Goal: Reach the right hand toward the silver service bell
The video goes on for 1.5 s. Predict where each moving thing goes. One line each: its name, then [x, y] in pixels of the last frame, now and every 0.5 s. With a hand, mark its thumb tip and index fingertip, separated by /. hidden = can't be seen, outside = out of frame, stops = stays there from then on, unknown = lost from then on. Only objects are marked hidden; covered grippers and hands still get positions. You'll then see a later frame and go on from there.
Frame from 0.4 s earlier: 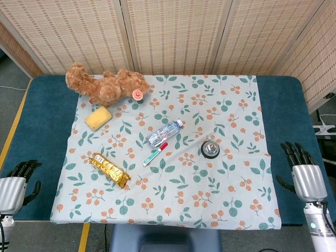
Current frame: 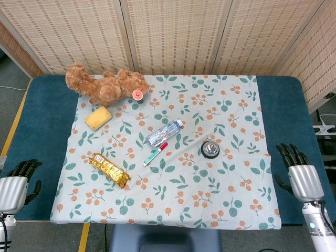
right robot hand: [275, 175]/[276, 146] [261, 167]/[252, 142] [232, 156]/[219, 136] [206, 149]/[198, 137]

